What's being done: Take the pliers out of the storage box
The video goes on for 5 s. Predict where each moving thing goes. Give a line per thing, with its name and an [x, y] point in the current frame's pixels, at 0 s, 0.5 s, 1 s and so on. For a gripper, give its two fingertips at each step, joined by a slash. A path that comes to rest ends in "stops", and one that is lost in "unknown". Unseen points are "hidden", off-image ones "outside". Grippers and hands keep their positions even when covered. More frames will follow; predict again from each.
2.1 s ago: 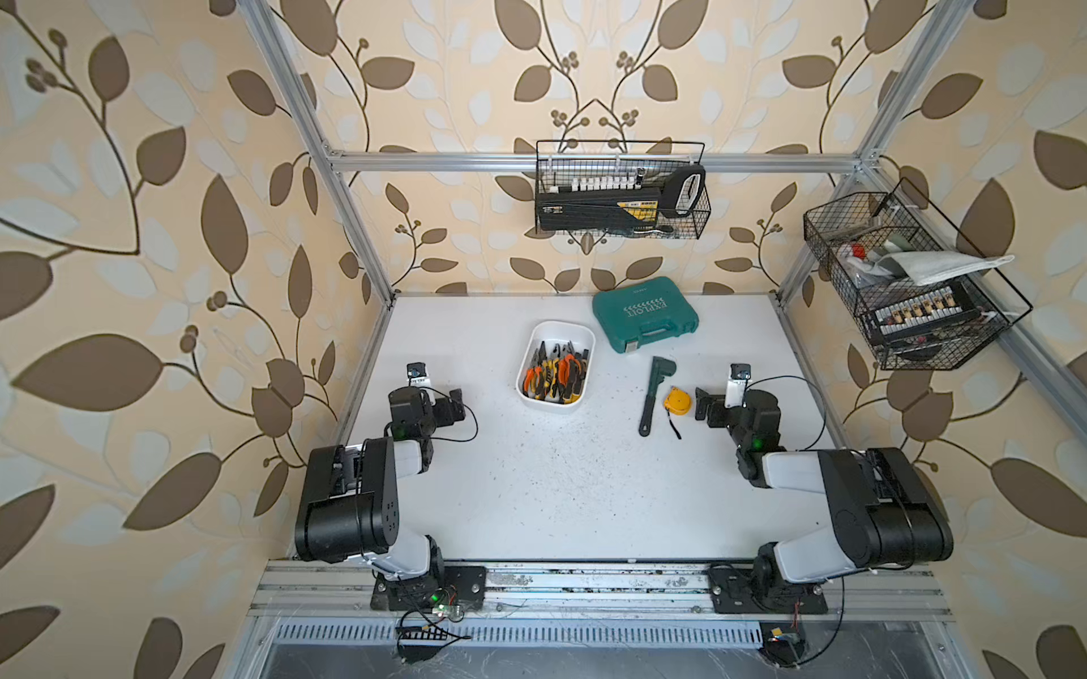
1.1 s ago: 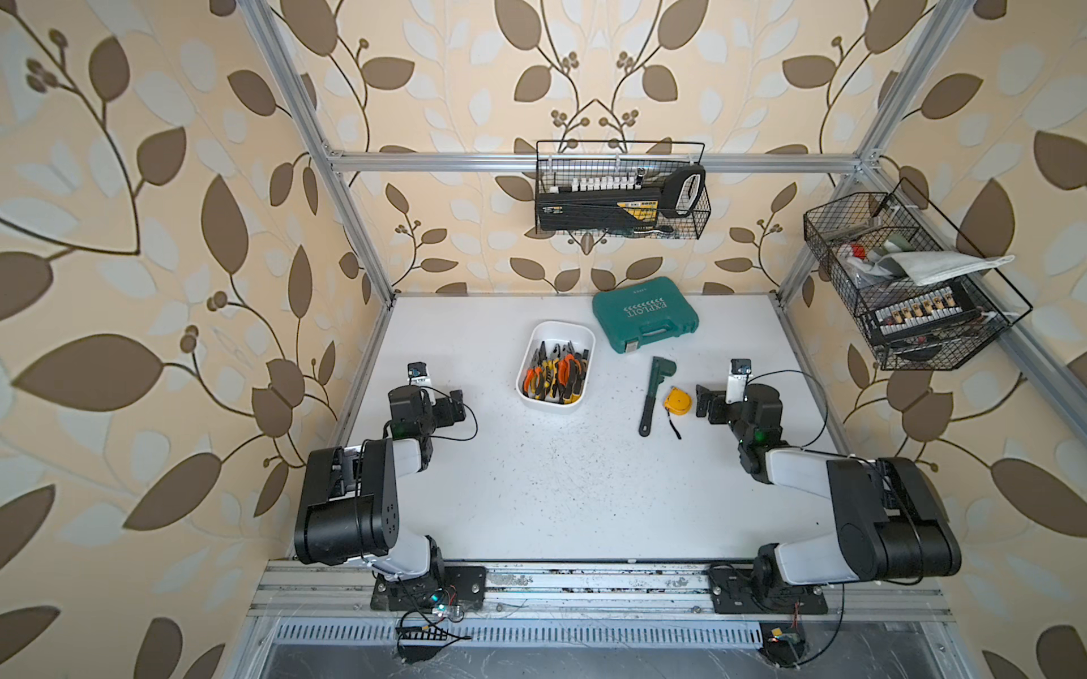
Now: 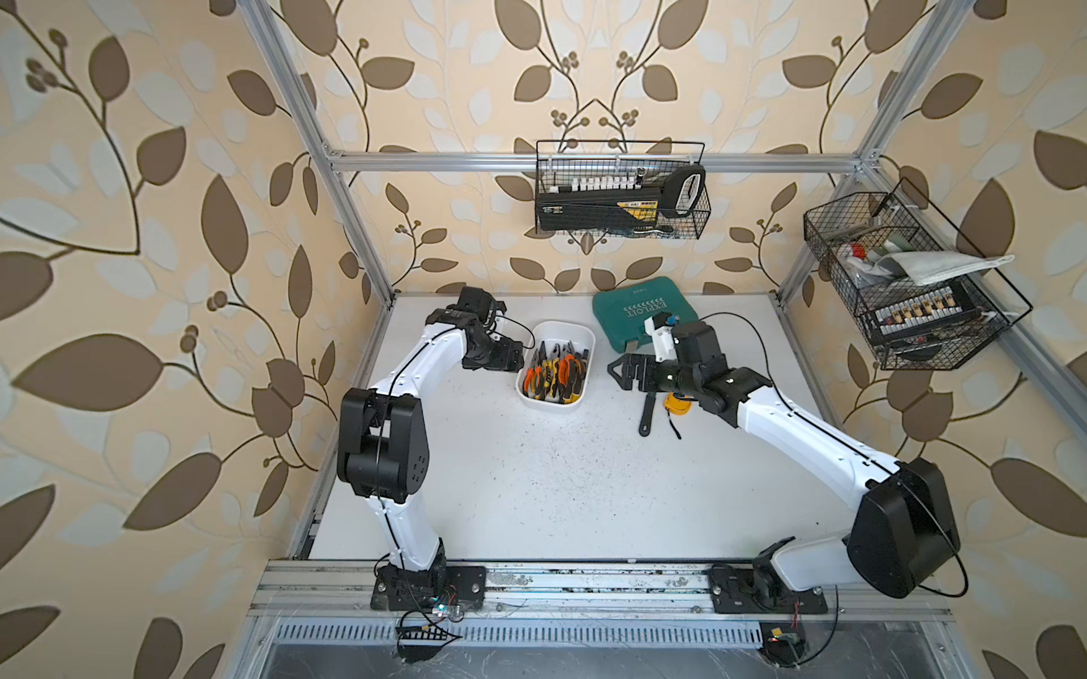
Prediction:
white storage box: [555, 365] [550, 366] [544, 366] [538, 367] [501, 363] [489, 362] stops
orange-handled pliers: [559, 370] [553, 371] [547, 371] [542, 372] [504, 369] [493, 368] stops
yellow-handled pliers: [550, 372] [545, 372] [539, 373] [533, 373] [497, 370] [486, 368] stops
small black and yellow pliers: [545, 370] [540, 371] [534, 371] [528, 372] [490, 368] [479, 367] stops
robot's left gripper: [487, 363]/[520, 364] [506, 364]/[528, 365] [521, 362]/[525, 362] [502, 364]/[504, 364] [458, 365]/[461, 365] [436, 362]/[468, 356] [462, 348]/[489, 337] [486, 362]/[504, 351] [497, 366]/[508, 357] stops
robot's right gripper: [609, 368]/[644, 370] [588, 382]/[624, 379] [584, 382]/[620, 379] [567, 384]/[603, 378] [554, 386]/[589, 378] [546, 383]/[581, 375] [543, 379]/[578, 373] [542, 380]/[576, 374] [541, 381]/[576, 375] [541, 383]/[576, 378] [535, 373]/[570, 370]

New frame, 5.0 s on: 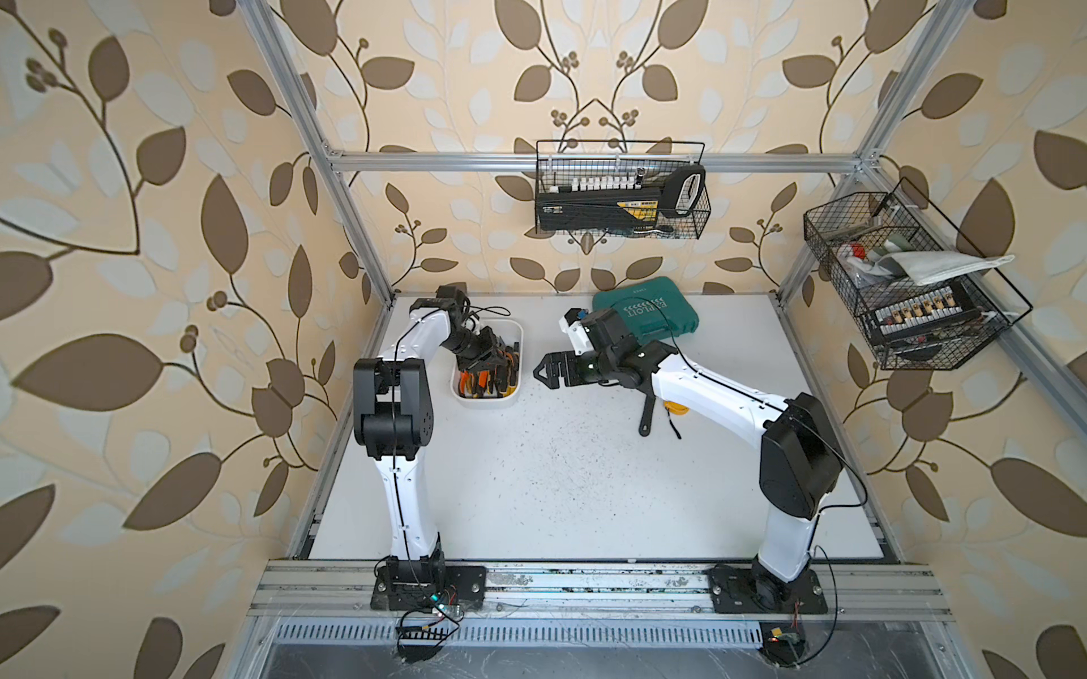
robot's left gripper: [500, 366]/[504, 363] [492, 375]/[502, 369] [469, 360]/[496, 355] [481, 363]/[495, 359] [487, 361]/[502, 355] [489, 363]/[499, 361] [491, 365]/[502, 362] [496, 366]/[502, 364] [495, 361]/[497, 360] [478, 372]/[497, 366] [486, 382]/[500, 382]

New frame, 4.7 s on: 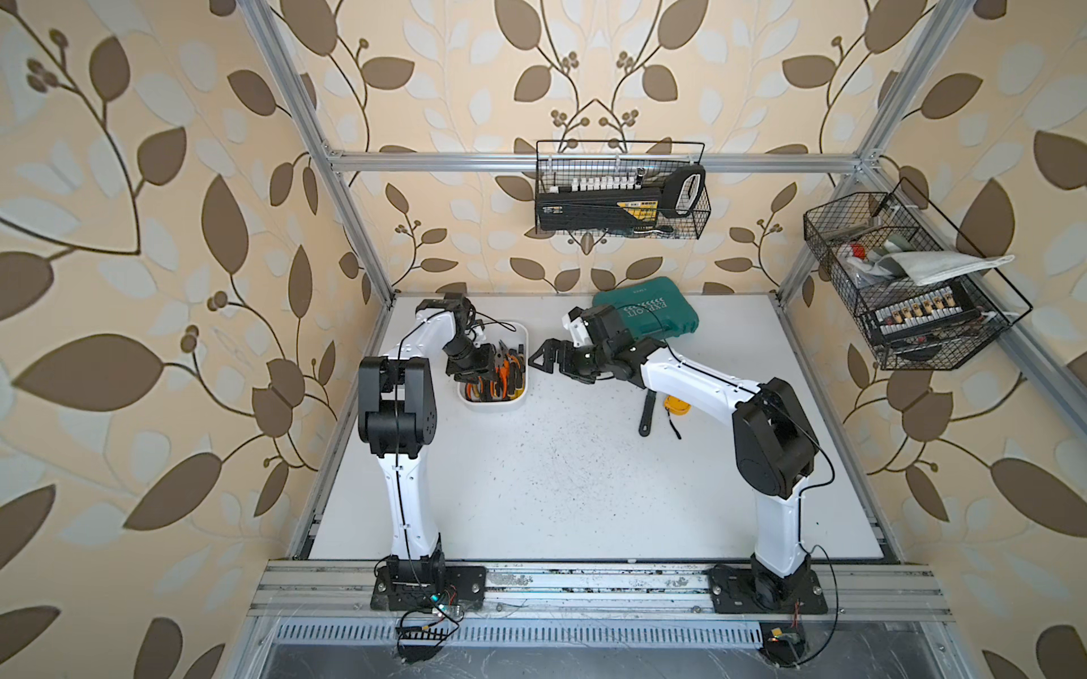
orange-handled pliers: [499, 372] [499, 372] [500, 371] [501, 368] [507, 360] [513, 354] [527, 359] [552, 372] [566, 387] [568, 403] [569, 407]
robot's left gripper: [479, 382]/[496, 379] [485, 381]/[499, 382] [486, 378]/[491, 379] [488, 373]/[492, 373] [499, 358]/[504, 358] [510, 358]/[515, 357] [504, 357]/[521, 354] [500, 347]/[524, 345] stops
robot's right gripper: [530, 362]/[560, 371] [529, 362]/[560, 372] [531, 362]/[561, 372] [532, 356]/[561, 368] [526, 351]/[545, 364] [517, 357]/[528, 366] [525, 366]/[529, 370] [568, 383]/[572, 387] [574, 399]/[578, 403] [575, 403]/[590, 417] [557, 384]/[591, 394]

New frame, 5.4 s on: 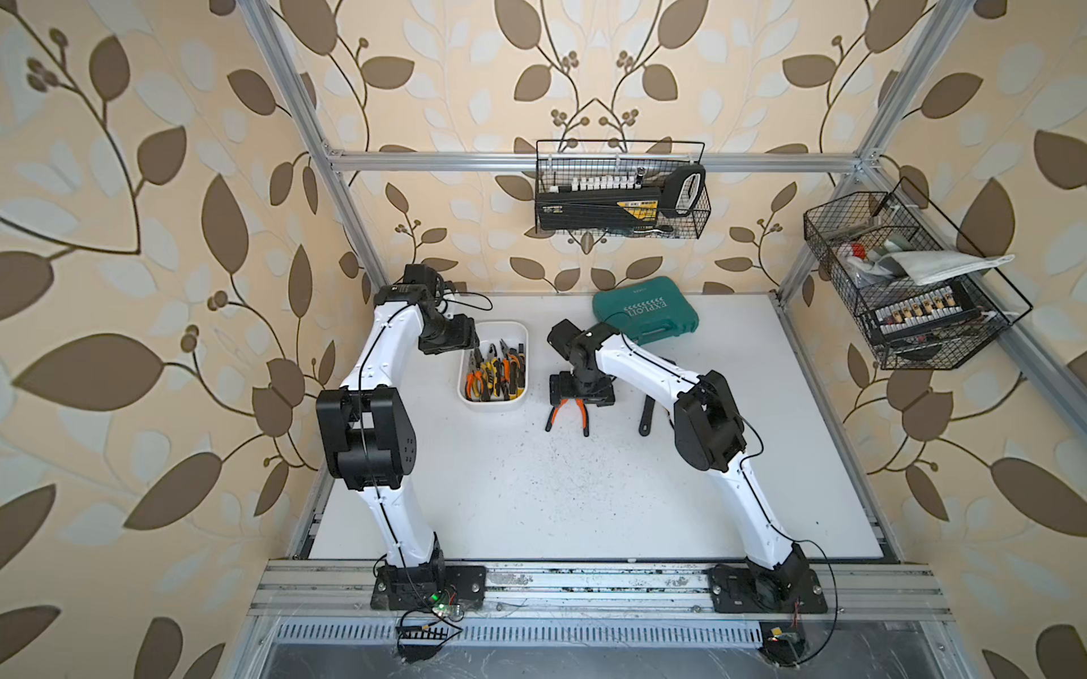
robot's left gripper: [452, 348]/[479, 345] [457, 351]/[483, 347] [457, 351]/[484, 347] [463, 353]/[495, 348] [483, 357]/[507, 352] [484, 355]/[502, 353] [483, 354]/[500, 353] [488, 356]/[501, 356] [491, 356]/[499, 355] [488, 347]/[497, 346] [482, 337]/[491, 336]
robot's right gripper: [557, 405]/[597, 406] [553, 404]/[592, 404] [557, 406]/[586, 406] [556, 407]/[588, 406] [558, 399]/[598, 396] [555, 398]/[593, 395] [552, 396]/[591, 393] [544, 394]/[582, 392] [531, 387]/[566, 387] [521, 371]/[555, 375] [520, 369]/[553, 372]

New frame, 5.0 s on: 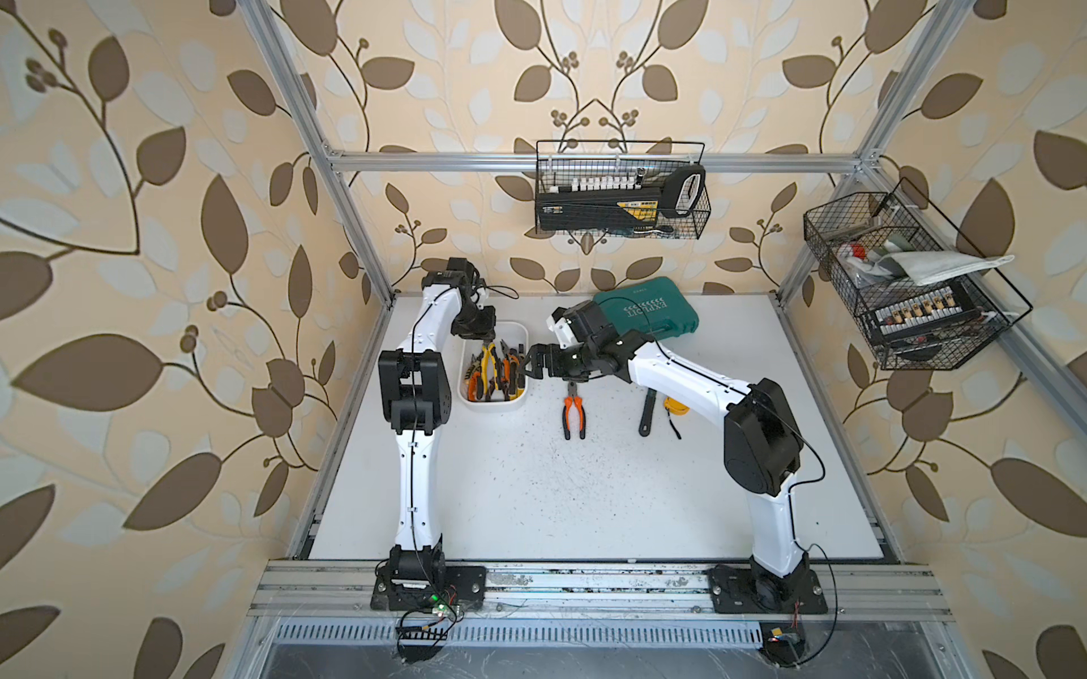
yellow-handled pliers: [491, 363] [489, 353] [496, 353] [508, 359] [522, 368] [566, 384] [598, 399] [599, 406] stops
robot's left gripper: [482, 337]/[491, 336] [477, 320]/[486, 319] [486, 323]/[494, 321] [493, 325]/[501, 321] [494, 325]/[501, 321] [483, 329]/[514, 324] [495, 342]/[524, 342] [523, 365]/[542, 376] [533, 371]/[549, 386] [528, 369]/[546, 384] [467, 351]/[501, 353]
robot's right gripper: [520, 369]/[553, 372] [518, 368]/[551, 371] [501, 354]/[531, 351] [494, 341]/[514, 338] [496, 341]/[502, 340] [566, 380]/[572, 380] [588, 398]/[594, 399] [583, 397]/[598, 400] [587, 395]/[606, 399] [587, 394]/[620, 399] [543, 399]/[576, 386]

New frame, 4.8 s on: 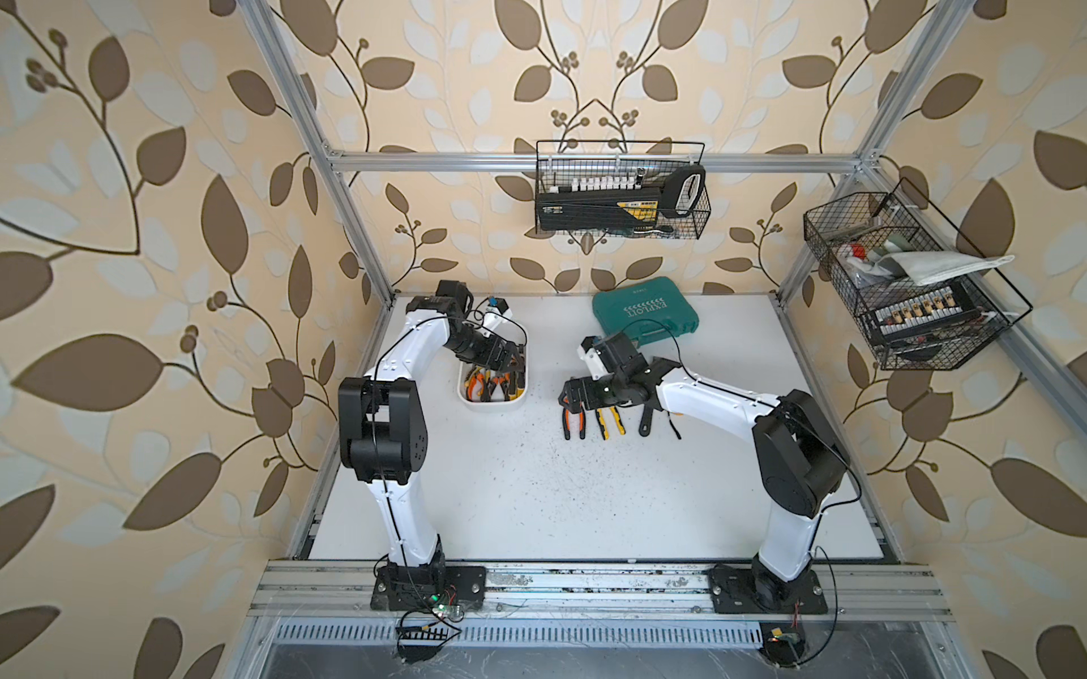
small black and yellow pliers: [484, 370] [484, 370] [484, 370] [484, 370] [484, 370] [483, 368] [481, 364] [484, 358] [513, 358] [547, 361] [563, 367]
robot's left gripper: [492, 359]/[521, 367] [465, 343]/[489, 348] [482, 345]/[500, 353] [480, 356]/[494, 363] [485, 357]/[491, 360] [485, 348]/[492, 351] [482, 341]/[489, 342] [481, 328]/[488, 328] [504, 332]/[510, 330] [549, 332]/[554, 331] [555, 337]/[560, 336]
robot's right gripper: [561, 400]/[595, 394] [536, 387]/[568, 372] [532, 388]/[564, 373] [533, 383]/[566, 369] [533, 384]/[567, 370] [533, 382]/[566, 371] [530, 377]/[563, 369] [528, 385]/[560, 377] [529, 367]/[559, 365] [545, 353]/[563, 356] [552, 346]/[565, 349]

